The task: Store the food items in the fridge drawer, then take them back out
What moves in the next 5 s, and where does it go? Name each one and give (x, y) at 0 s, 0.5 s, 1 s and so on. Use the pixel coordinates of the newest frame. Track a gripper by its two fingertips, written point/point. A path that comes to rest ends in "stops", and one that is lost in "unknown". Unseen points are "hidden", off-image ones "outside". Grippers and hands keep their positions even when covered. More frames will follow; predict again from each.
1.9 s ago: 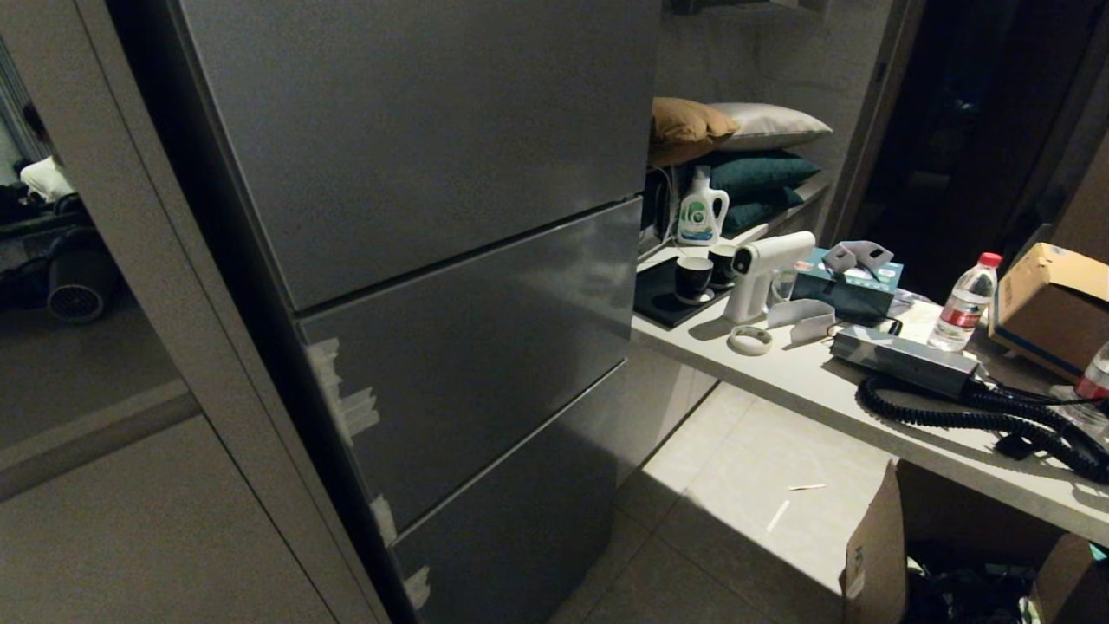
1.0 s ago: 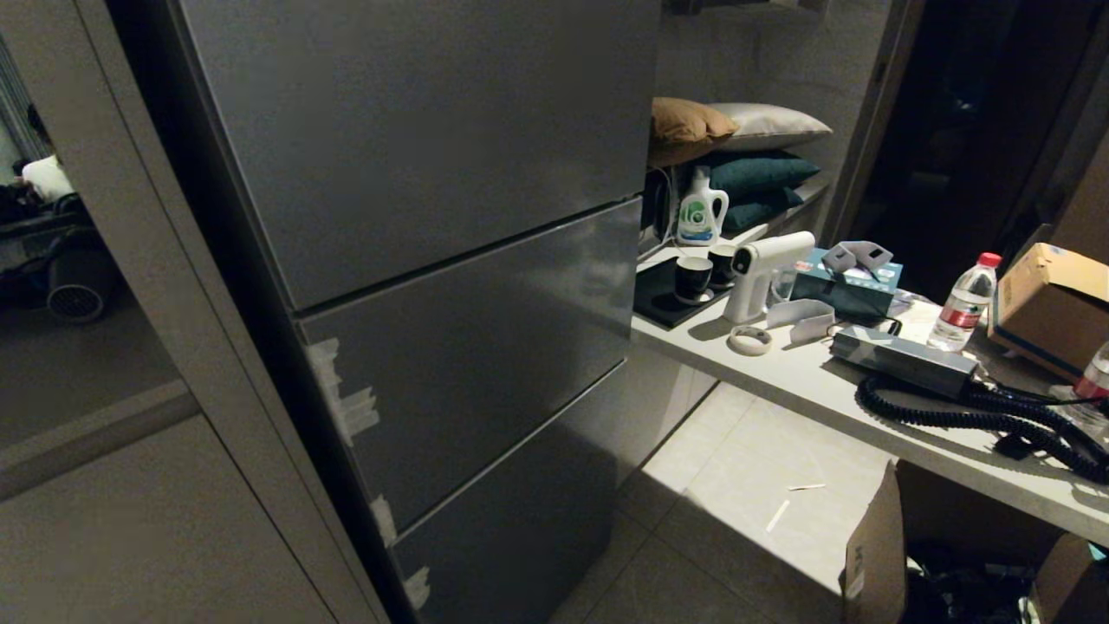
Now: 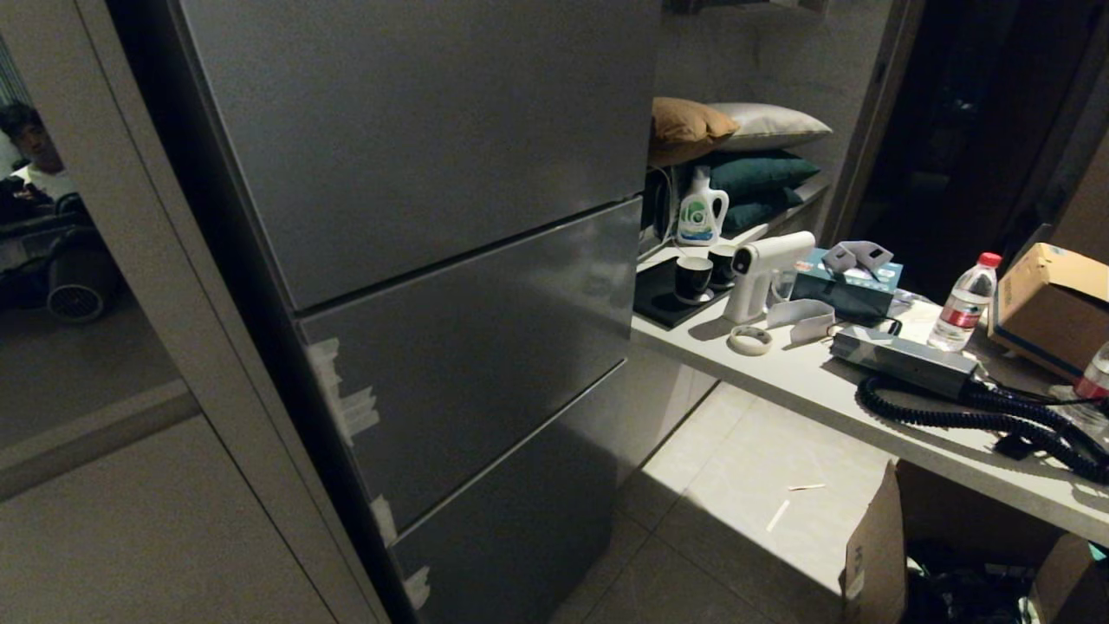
gray middle fridge door: (485, 350) (485, 350) (485, 350) (485, 350) (485, 350) (485, 350) (485, 350) (485, 350) (491, 361) (503, 378) (550, 395)
robot's left gripper: outside (129, 554)/(133, 555) (240, 402)/(244, 402) (245, 377)/(248, 377) (242, 340)/(245, 340) (260, 333)/(264, 333) (282, 337)/(285, 337) (303, 353)/(306, 353) (339, 357)/(342, 357) (381, 391)/(383, 392) (435, 484)/(437, 486)

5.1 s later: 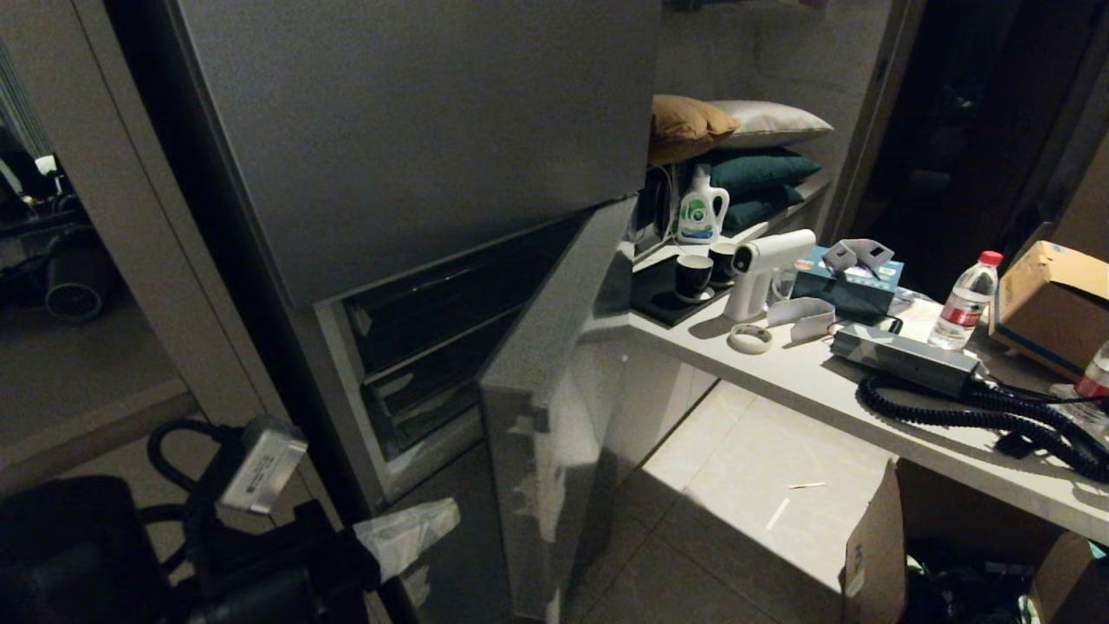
gray middle fridge door: (556, 397) (682, 380) (808, 363) (818, 335) (825, 321) (836, 298) (847, 274) (870, 259) (945, 275) (1029, 281) (1078, 337)
clear plastic fridge drawer: (473, 367) (473, 367) (473, 367) (473, 367) (470, 355) (467, 334) (463, 312) (480, 293) (593, 287) (757, 292) (866, 309)
brown bread roll: hidden hidden hidden hidden hidden hidden hidden (457, 271) (518, 265) hidden hidden
robot's left gripper: (440, 494)/(442, 496) (393, 456)/(396, 457) (219, 406)/(223, 406) (3, 539)/(9, 538) outside outside outside stops

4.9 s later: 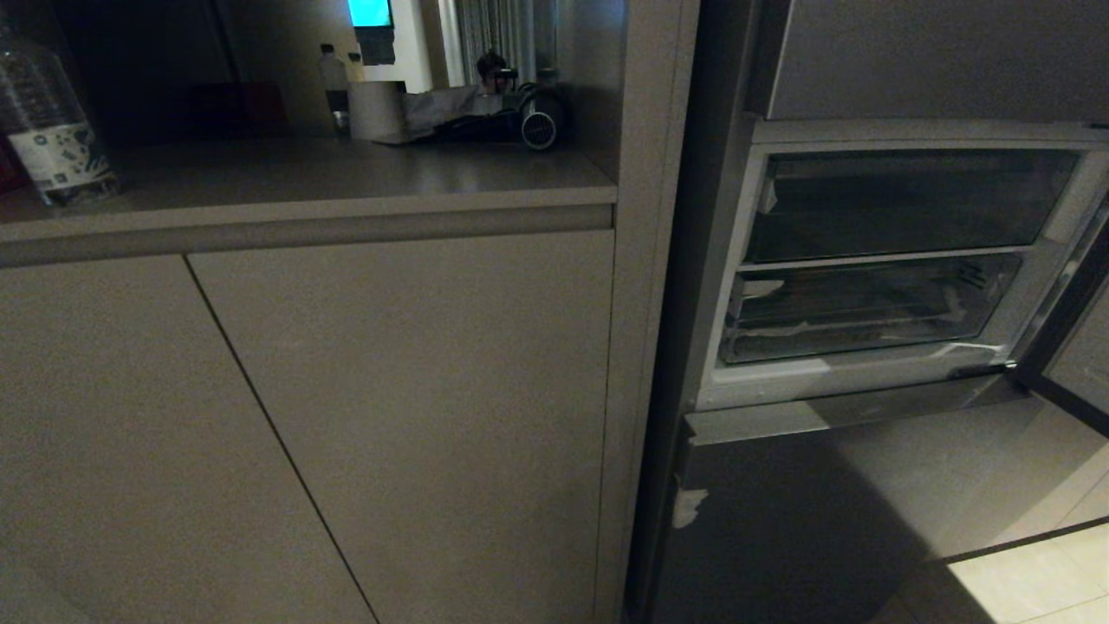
robot's right gripper: outside outside (972, 433)/(1003, 423) (805, 369)/(854, 359) (772, 337)/(835, 332) (756, 321)/(822, 318) (746, 317)/(811, 314) (745, 318)/(811, 316) (752, 312)/(819, 311) stops

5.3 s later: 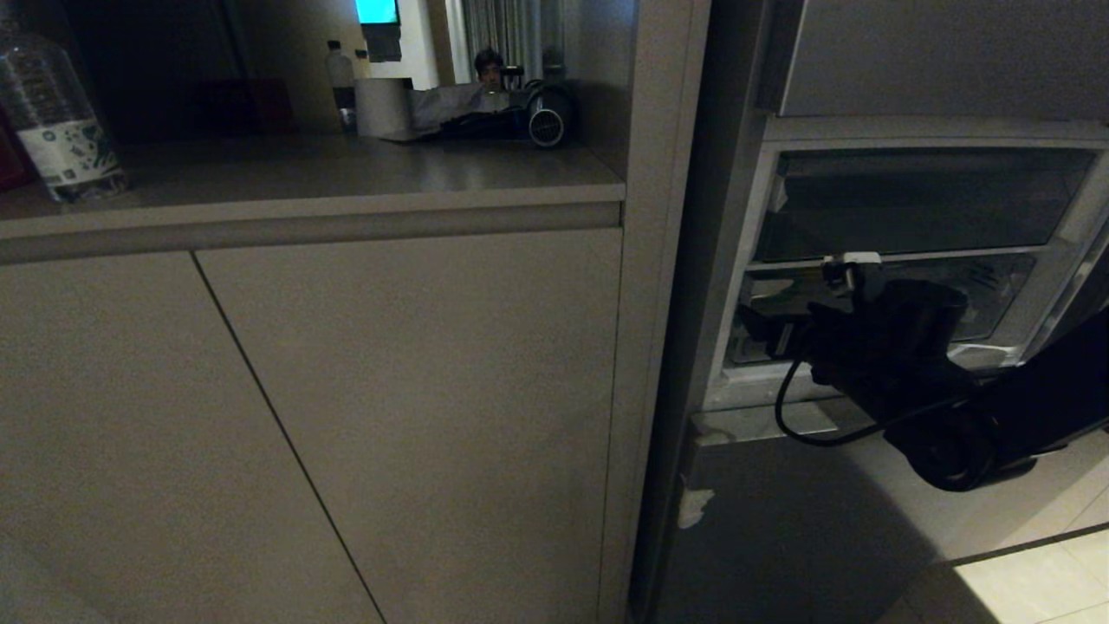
clear plastic fridge drawer: (873, 309) (873, 309) (873, 309) (873, 309) (876, 309) (882, 312) (899, 333) (923, 358) (932, 374) stops
green bell pepper: hidden hidden hidden hidden hidden hidden (804, 300) (844, 331) (865, 350) stops
brown bread roll: hidden hidden hidden hidden hidden hidden (844, 281) (885, 306) (905, 319) (903, 319) hidden
robot's right gripper: (745, 307)/(814, 304) (737, 303)/(805, 301) (735, 306)/(802, 303) (746, 304)/(787, 303) (740, 308)/(742, 308) (744, 316)/(746, 316) (776, 348)/(778, 348) (807, 403)/(840, 399) (874, 443)/(951, 434) (1000, 371)/(1094, 363) (961, 323)/(964, 323)

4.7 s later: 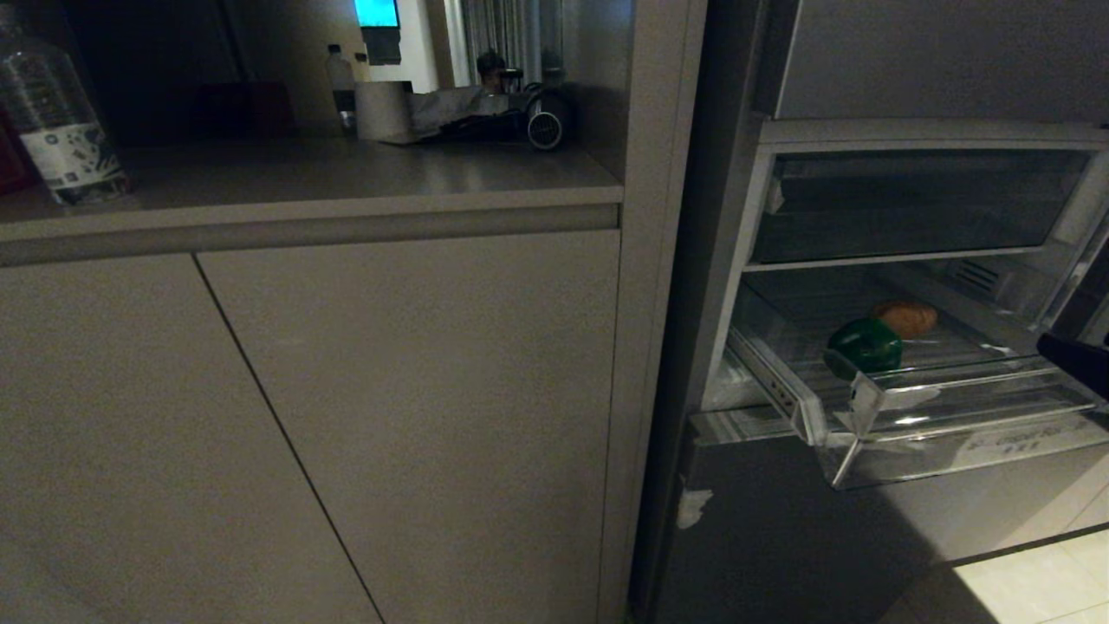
clear plastic fridge drawer: (929, 374) (931, 374) (932, 374) (943, 388) (950, 395) stops
green bell pepper: (863, 350) (864, 350) (865, 350) (881, 361) (893, 369) stops
brown bread roll: (903, 319) hidden (905, 319) (919, 328) (929, 334) (931, 335) (931, 335) hidden hidden hidden hidden
robot's right gripper: (1034, 339)/(1105, 336) (917, 312)/(920, 312) (871, 338)/(873, 338) (901, 374)/(904, 374) (902, 318)/(908, 318) (851, 318)/(908, 314) (846, 332)/(923, 326) (840, 353)/(923, 345) (838, 365)/(922, 358) (846, 372)/(932, 364) (848, 373)/(934, 365)

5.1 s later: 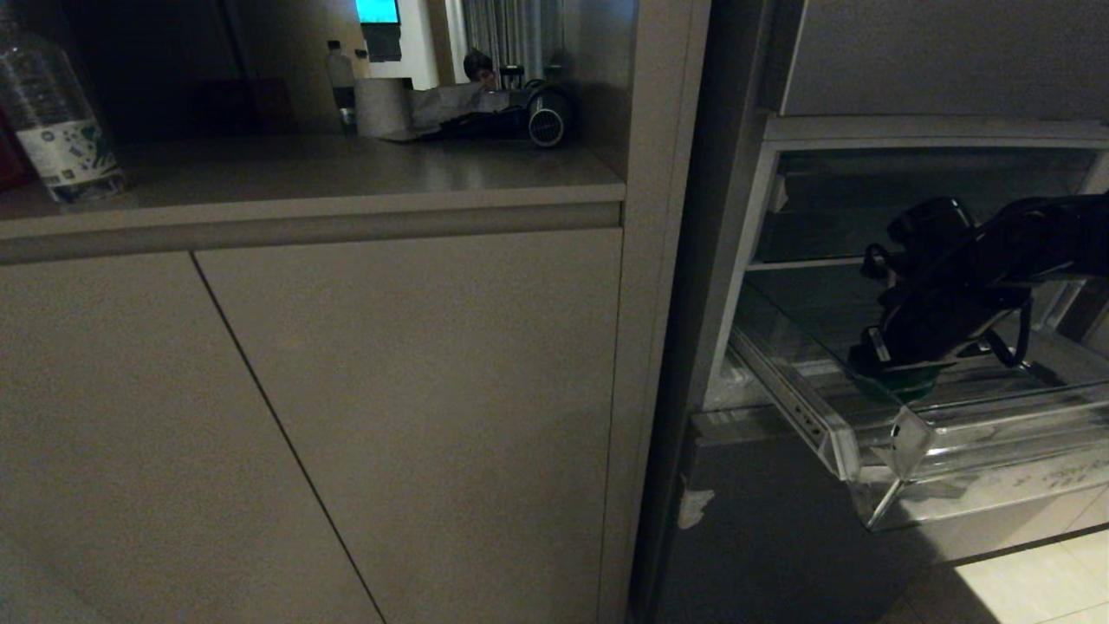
gray middle fridge door: (1081, 343) (1081, 343) (1081, 343) (1081, 343) (1081, 343) (1081, 343) (1081, 343) (1081, 343) (1079, 360) (1072, 381) (1067, 392)
clear plastic fridge drawer: (950, 395) (950, 395) (950, 395) (950, 395) (950, 395) (950, 395) (950, 395) (950, 395) (935, 422) (919, 450) (911, 463)
green bell pepper: (896, 369) (905, 366) (911, 339) (923, 301) (831, 270) (713, 241) (541, 153) (526, 117) (531, 99) (538, 103) (551, 135)
brown bread roll: hidden hidden hidden (931, 335) (931, 335) (931, 335) (931, 335) (931, 335) (915, 361) (900, 388) (894, 400)
robot's right gripper: (848, 373)/(934, 365) (862, 373)/(926, 367) (868, 343)/(935, 337) (878, 299)/(955, 287) (869, 295)/(949, 270) (672, 266)/(744, 236) (500, 162)/(580, 144) (481, 124)/(563, 107) (490, 104)/(575, 85) (494, 108)/(578, 89) (514, 139)/(585, 121)

